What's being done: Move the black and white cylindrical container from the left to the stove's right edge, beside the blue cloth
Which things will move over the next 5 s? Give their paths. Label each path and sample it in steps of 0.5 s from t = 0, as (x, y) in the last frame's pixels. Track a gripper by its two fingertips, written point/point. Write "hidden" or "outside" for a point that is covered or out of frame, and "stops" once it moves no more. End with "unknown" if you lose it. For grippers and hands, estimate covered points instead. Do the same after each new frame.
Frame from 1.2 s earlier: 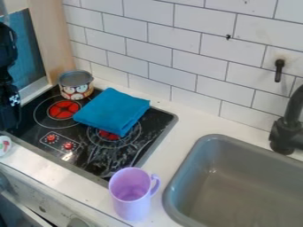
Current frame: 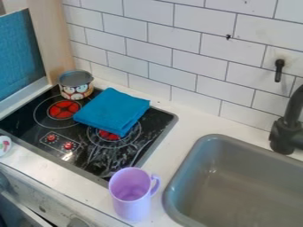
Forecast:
black and white cylindrical container: (1, 145) (1, 145) (1, 145) (1, 145) (1, 145) (1, 145) (0, 143) (51, 124) (101, 106) (126, 121) (142, 136)
black robot gripper: outside outside outside (0, 133)/(1, 146) (0, 137)/(2, 148) (0, 142)/(2, 150) (0, 141)/(0, 149) (47, 124)/(54, 130) (94, 107)/(108, 112) (119, 122)/(133, 127) (134, 137)/(150, 143)

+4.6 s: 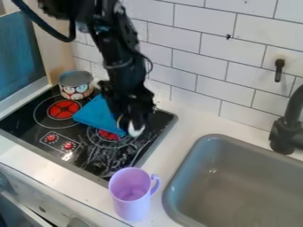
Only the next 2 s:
black and white cylindrical container: (131, 125) (142, 136) (143, 135) stops
black robot gripper: (124, 126)/(138, 131) (133, 137)/(151, 143) (130, 135)/(155, 144) (124, 116)/(155, 128) (89, 84)/(123, 94)

